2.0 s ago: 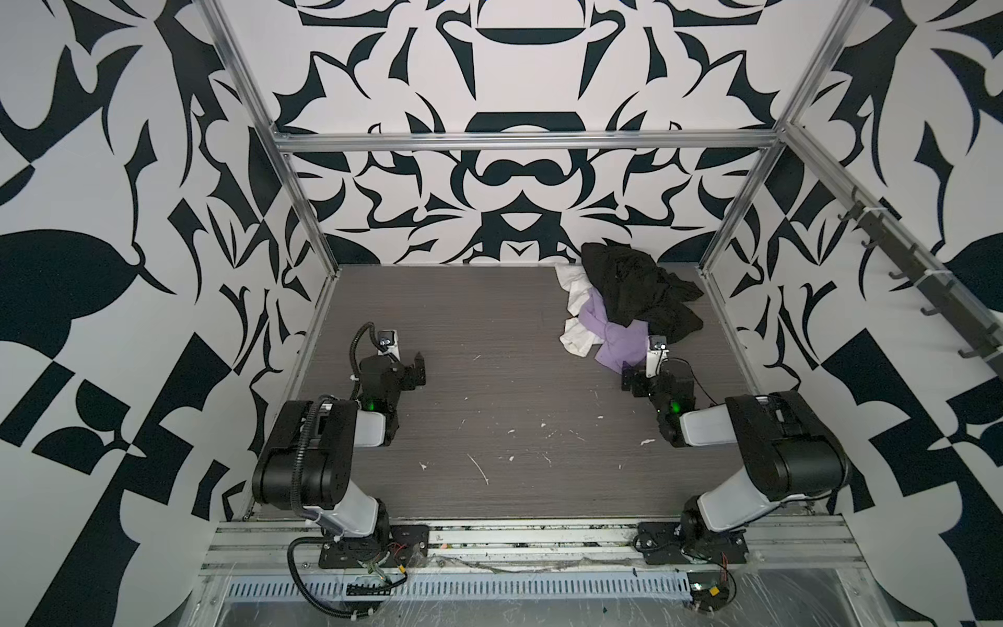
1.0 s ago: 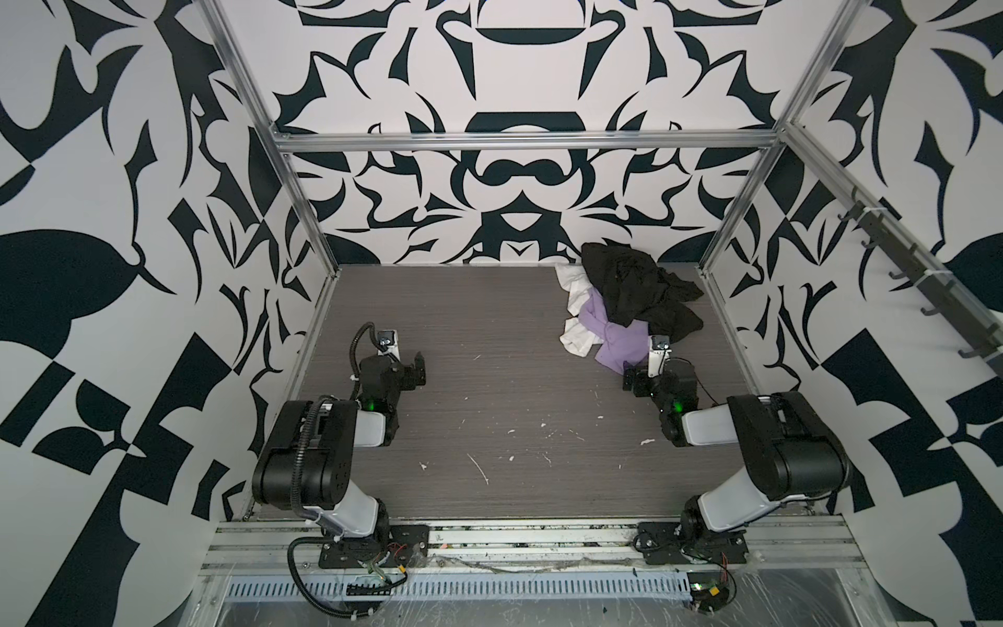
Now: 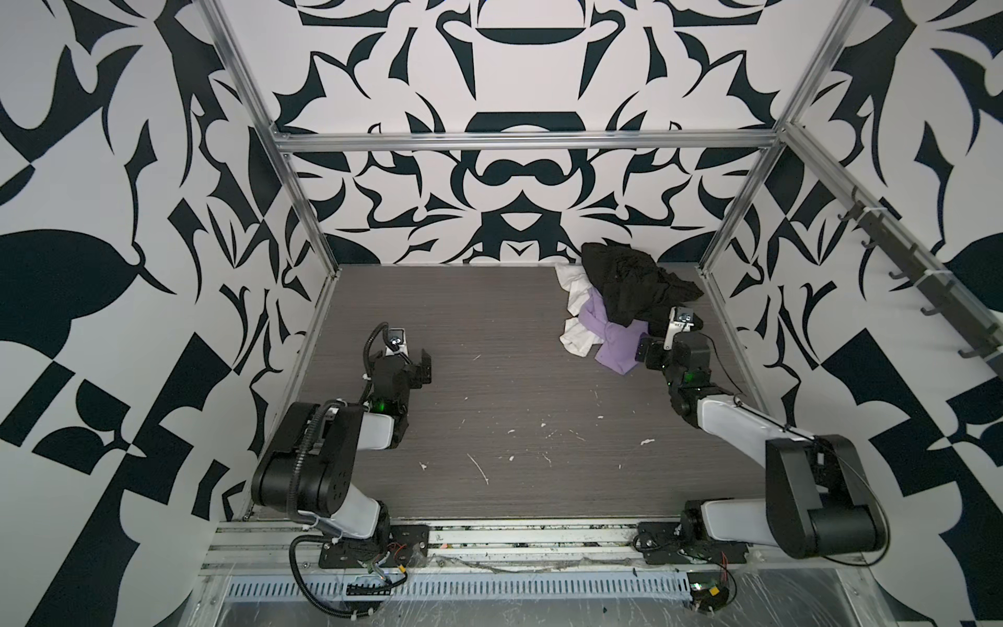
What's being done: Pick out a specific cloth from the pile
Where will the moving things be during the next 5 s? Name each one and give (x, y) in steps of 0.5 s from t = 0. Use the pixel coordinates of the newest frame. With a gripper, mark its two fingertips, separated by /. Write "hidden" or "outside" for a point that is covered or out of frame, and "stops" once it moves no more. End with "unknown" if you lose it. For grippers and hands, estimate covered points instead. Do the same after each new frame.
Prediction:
robot's left gripper: (381, 352)/(421, 351) (384, 317)/(425, 313) (409, 335)/(446, 327) (436, 348)/(469, 339) (458, 345)/(488, 335) stops
robot's right gripper: (643, 336)/(684, 341) (653, 337)/(691, 354) (644, 344)/(676, 366) (643, 347)/(668, 370) (643, 352)/(659, 373) (635, 351)/(645, 368) (630, 347)/(636, 358) (629, 353)/(630, 354) (635, 338)/(636, 338) (643, 312)/(643, 312) (641, 299)/(642, 299)

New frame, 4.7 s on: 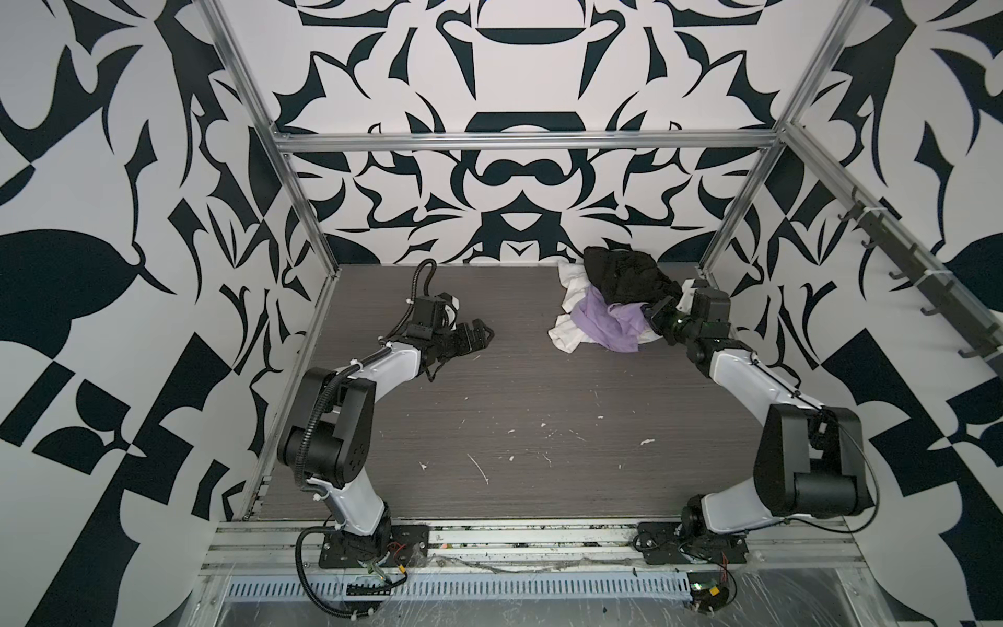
purple cloth: (608, 321) (601, 320) (593, 318) (583, 315) (567, 315) (560, 315) (563, 313) (567, 309) (574, 306) (581, 304) (582, 302)
black cloth: (638, 284) (642, 293) (646, 302) (643, 316) (627, 329) (620, 329) (621, 330) (623, 331) (628, 337) (633, 344) (635, 346)
robot's left gripper: (464, 345)/(493, 334) (464, 347)/(493, 336) (464, 346)/(493, 335) (464, 345)/(493, 335) (464, 345)/(493, 335) (469, 343)/(497, 334) (499, 305)/(528, 307) (502, 308)/(532, 311) (503, 304)/(532, 309) stops
robot's right gripper: (642, 307)/(642, 307) (639, 295)/(639, 295) (636, 283)/(636, 283) (622, 270)/(622, 270) (598, 271)/(599, 271) (582, 270)/(582, 270) (580, 269)/(580, 269) (585, 256)/(586, 256) (586, 248)/(587, 248) (587, 232)/(588, 232) (589, 220)/(589, 220)

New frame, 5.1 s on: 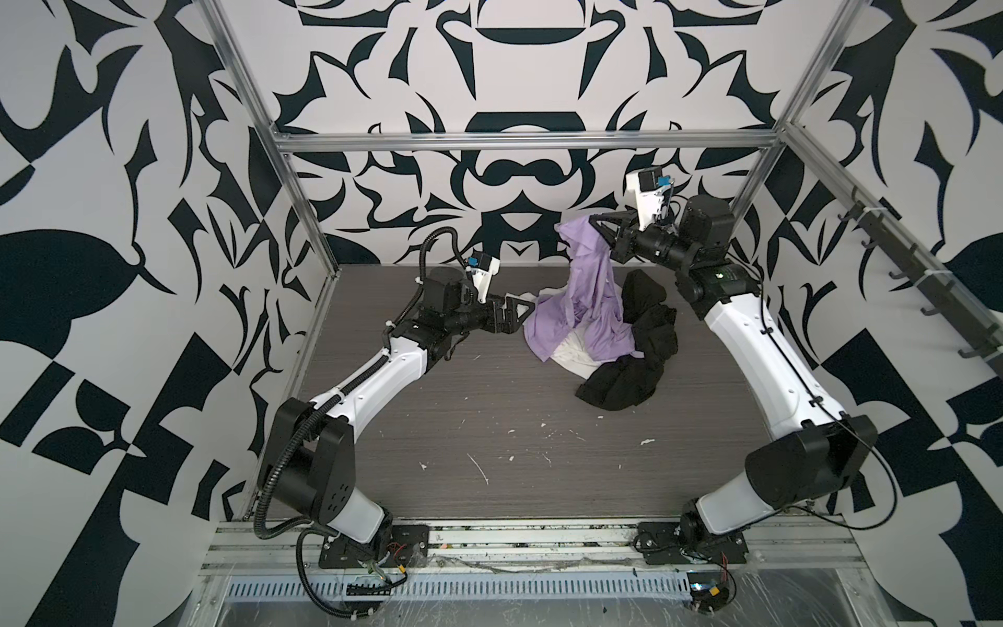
purple cloth: (581, 301) (578, 300) (574, 300) (572, 301) (569, 302) (558, 321) (550, 336) (547, 339) (539, 344) (531, 349) (510, 375)
robot's left gripper: (505, 300)/(534, 307) (516, 276)/(544, 287) (526, 250)/(554, 267) (528, 215)/(557, 244) (557, 220)/(585, 254) (576, 235)/(593, 259) (581, 246)/(585, 251) (574, 248)/(578, 252) (563, 253)/(567, 257) (547, 271)/(550, 275) (521, 289)/(525, 294)
robot's right gripper: (589, 218)/(590, 218) (589, 210)/(590, 209) (584, 212)/(585, 211) (579, 217)/(580, 216) (581, 216)/(581, 215) (578, 217)/(578, 216) (578, 221)/(578, 221) (586, 246)/(591, 227) (593, 292)/(600, 274) (589, 307)/(597, 293) (587, 309)/(594, 295)

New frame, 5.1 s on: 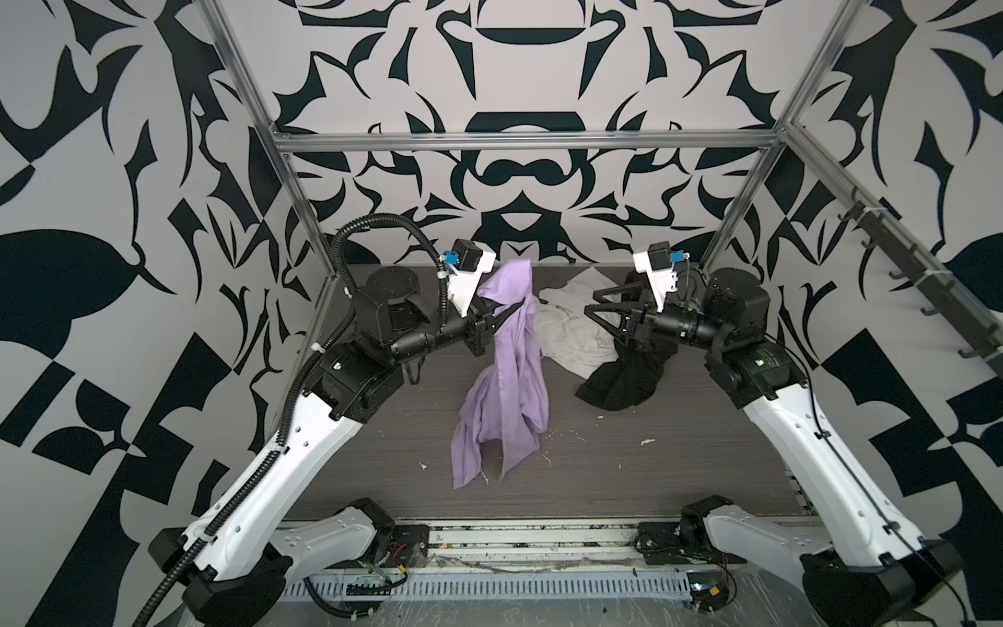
purple cloth: (505, 381) (503, 390) (503, 404) (506, 414) (508, 419) (510, 428) (511, 435) stops
robot's left gripper: (519, 295)/(523, 299) (513, 305)/(517, 309) (508, 325)/(512, 328) (511, 345)/(516, 348) (508, 354)/(512, 356) (521, 379)/(525, 382) (531, 411)/(535, 414) (528, 427)/(532, 429) (527, 432)/(532, 435) (516, 422)/(539, 438) (514, 402)/(540, 420)
robot's right gripper: (586, 309)/(593, 295) (582, 314)/(589, 302) (577, 325)/(584, 315) (575, 331)/(582, 321) (575, 335)/(582, 325) (575, 339)/(583, 330) (577, 343)/(586, 334) (575, 347)/(585, 339) (574, 351)/(583, 344) (573, 355)/(582, 348) (570, 362)/(580, 355)

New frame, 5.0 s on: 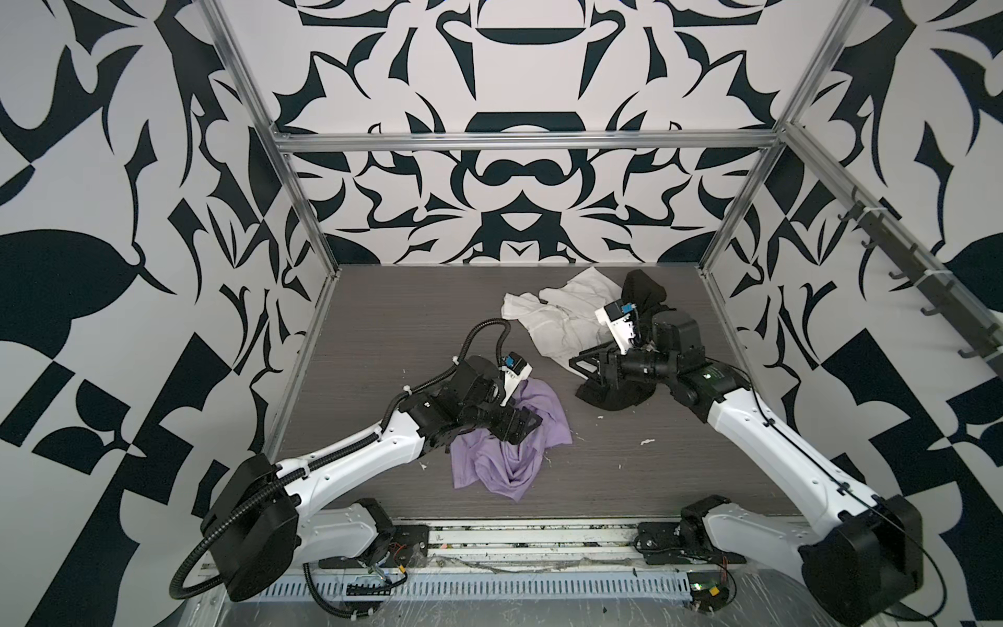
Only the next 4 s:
robot's left gripper: (514, 402)/(540, 420) (470, 359)/(511, 374) (426, 339)/(467, 352) (386, 356)/(427, 359) stops
robot's right gripper: (570, 362)/(580, 355) (599, 354)/(624, 348) (619, 365)/(649, 357) (627, 354)/(658, 348) (628, 362)/(657, 357) (628, 374)/(669, 371) (633, 358)/(674, 359) stops

